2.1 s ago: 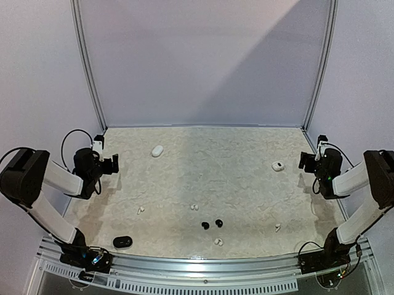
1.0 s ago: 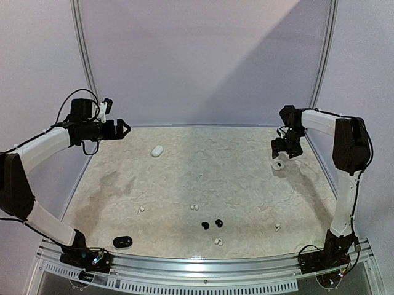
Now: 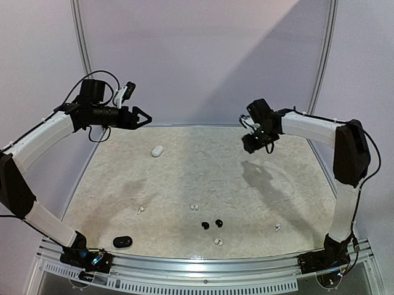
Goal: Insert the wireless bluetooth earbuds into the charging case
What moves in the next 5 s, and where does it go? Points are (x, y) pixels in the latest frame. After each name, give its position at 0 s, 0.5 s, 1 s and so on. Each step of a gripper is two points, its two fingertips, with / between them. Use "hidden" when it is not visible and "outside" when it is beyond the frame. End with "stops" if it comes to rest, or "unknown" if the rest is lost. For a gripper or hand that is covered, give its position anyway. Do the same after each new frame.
white charging case with display: hidden (183, 106) (179, 109) (175, 112) (170, 131) (170, 136) (171, 131) (172, 106) (170, 100) (169, 95) (171, 105)
robot's left gripper: (139, 119)/(151, 120) (165, 109)/(171, 109) (174, 101)/(177, 102) (174, 108)/(176, 109) (169, 130)/(168, 135) (169, 135)/(168, 140) (168, 127)/(165, 140) (166, 107)/(165, 115) (170, 103)/(168, 108) (169, 102)/(169, 103) (171, 111)/(171, 115)
robot's right gripper: (245, 148)/(256, 143) (182, 111)/(194, 100) (172, 110)/(184, 98) (167, 126)/(185, 102) (179, 134)/(184, 124) (174, 138)/(176, 134) (175, 134)/(177, 130) (177, 104)/(179, 102) (176, 96)/(178, 94) (176, 97)/(178, 95) (174, 106)/(183, 99)

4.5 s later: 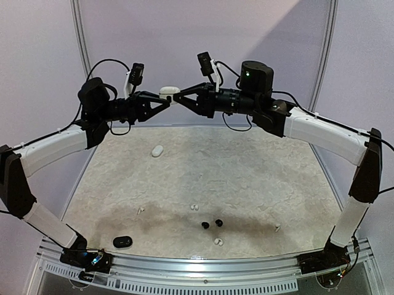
white charging case with display: (169, 95) (171, 106) (172, 116) (174, 124) (176, 129) (176, 135) (181, 150) (184, 160) (185, 162) (184, 160) (183, 157)
white stemmed earbud: (278, 227) (278, 227) (278, 227) (278, 227) (278, 227) (278, 227) (278, 227) (278, 227) (278, 228) (274, 222) (264, 208)
robot's left gripper: (169, 102)/(169, 103) (171, 111)/(171, 115) (170, 124)/(170, 129) (171, 124)/(171, 128) (174, 134)/(175, 136) (173, 142)/(174, 145) (178, 155)/(178, 159) (181, 166)/(181, 172) (182, 167)/(181, 172) (182, 167)/(181, 172) (181, 164)/(181, 169)
robot's right gripper: (176, 97)/(178, 95) (174, 106)/(183, 99) (173, 110)/(180, 105) (173, 111)/(182, 105) (209, 97)/(221, 101) (274, 205)/(290, 204) (278, 218)/(291, 220) (273, 221)/(283, 222) (274, 223)/(282, 224) (277, 227)/(283, 227) (266, 211)/(270, 211)

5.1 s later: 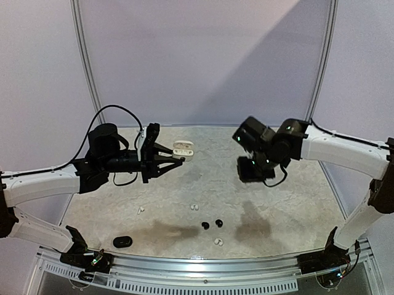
white charging case with display: (183, 151) (181, 143) (179, 135) (179, 134) (179, 134) (179, 134) (179, 133) (179, 133) (178, 132) (178, 128) (178, 120)
white stemmed earbud: hidden hidden hidden hidden hidden hidden hidden hidden hidden (182, 126) (183, 117)
robot's left gripper: (181, 157)/(181, 162) (178, 141)/(180, 146) (177, 139)/(179, 143) (178, 140)/(179, 144) (178, 140)/(179, 145) (178, 140)/(179, 145) (178, 139)/(179, 144) (178, 139)/(179, 144) (177, 138)/(179, 142) (177, 136)/(178, 139) (179, 123)/(178, 127)
robot's right gripper: (243, 179)/(247, 179) (186, 132)/(190, 131) (181, 124)/(186, 122) (184, 125)/(188, 122) (182, 127)/(187, 124) (181, 129)/(185, 126) (180, 131)/(184, 127) (176, 134)/(184, 128) (173, 137)/(191, 124) (198, 124)/(213, 114) (191, 134)/(197, 122)

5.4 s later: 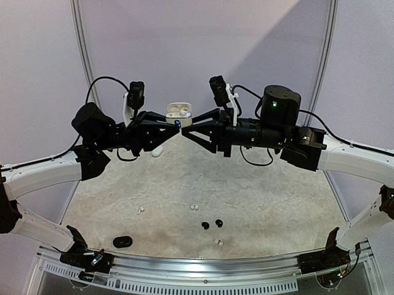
white charging case with display: (179, 116) (179, 116) (179, 116) (180, 116) (185, 116) (194, 121) (200, 128) (202, 136) (203, 141) stops
white stemmed earbud: (183, 113) (183, 113) (184, 113) (184, 114) (189, 114) (198, 120) (203, 128) (205, 136) (206, 140) stops
robot's left gripper: (180, 123)/(178, 127) (180, 123)/(178, 127) (180, 123)/(178, 128) (180, 123)/(179, 127) (183, 120)/(179, 137) (172, 143)/(176, 161) (134, 200)/(137, 214) (138, 199)/(143, 211) (140, 205)/(144, 213) stops
robot's right gripper: (183, 131)/(186, 124) (183, 128)/(185, 122) (182, 128)/(185, 122) (183, 127)/(185, 123) (187, 128)/(189, 123) (199, 126)/(202, 121) (203, 144)/(206, 139) (206, 152)/(209, 147) stops

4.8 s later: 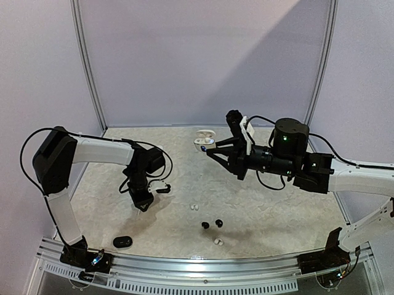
white charging case with display: (205, 141) (206, 141) (207, 141) (197, 130) (180, 110) (175, 109) (172, 110) (171, 111) stops
white stemmed earbud: (208, 140) (209, 140) (210, 141) (200, 130) (183, 110) (177, 109) (174, 110) (173, 112) stops
white stemmed earbud: (140, 210) (140, 210) (142, 202) (147, 160) (153, 97) (158, 96) (161, 100) (162, 103) (163, 106) stops
robot's left gripper: (142, 205)/(145, 211) (140, 207)/(143, 212) (142, 207)/(143, 211) (151, 128)/(153, 132) (151, 87)/(154, 90) (159, 98)/(161, 104) (162, 98)/(164, 104) (161, 100)/(164, 105) (162, 102)/(164, 108) (163, 103)/(165, 110) (163, 103)/(166, 112)
robot's right gripper: (208, 151)/(211, 147) (209, 152)/(212, 147) (210, 152)/(213, 147) (207, 150)/(210, 145) (183, 122)/(187, 117) (175, 119)/(179, 114) (172, 123)/(177, 118) stops

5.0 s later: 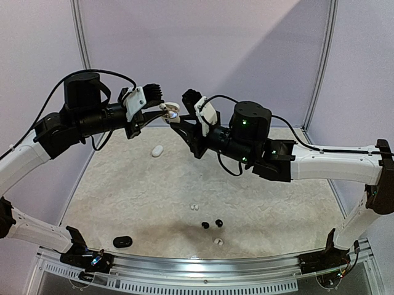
white charging case with display: (171, 113) (171, 113) (171, 114) (172, 114) (174, 116) (173, 119) (173, 126) (172, 134) (164, 140) (165, 141) (203, 134)
white stemmed earbud: (172, 114) (172, 114) (172, 114) (174, 114) (175, 116) (176, 119) (175, 126) (175, 133) (167, 138) (161, 141) hidden
white stemmed earbud: (163, 108) (163, 108) (163, 111) (164, 112) (166, 115) (165, 118) (166, 126) (166, 134) (157, 140) (152, 142) hidden
robot's left gripper: (163, 103)/(166, 112) (163, 103)/(166, 113) (163, 104)/(167, 114) (164, 104)/(168, 117) (154, 88)/(160, 102) (154, 94)/(161, 105) (143, 116)/(144, 127) (156, 132)/(156, 138) (150, 111)/(152, 116) (164, 122)/(165, 127) (160, 112)/(162, 120)
robot's right gripper: (171, 125)/(176, 120) (171, 125)/(176, 120) (171, 126)/(176, 121) (173, 126)/(177, 121) (175, 126)/(180, 122) (176, 131)/(179, 126) (178, 140)/(181, 135) (176, 147)/(179, 141) (172, 155)/(174, 148) (164, 153)/(166, 147) (177, 140)/(180, 135)

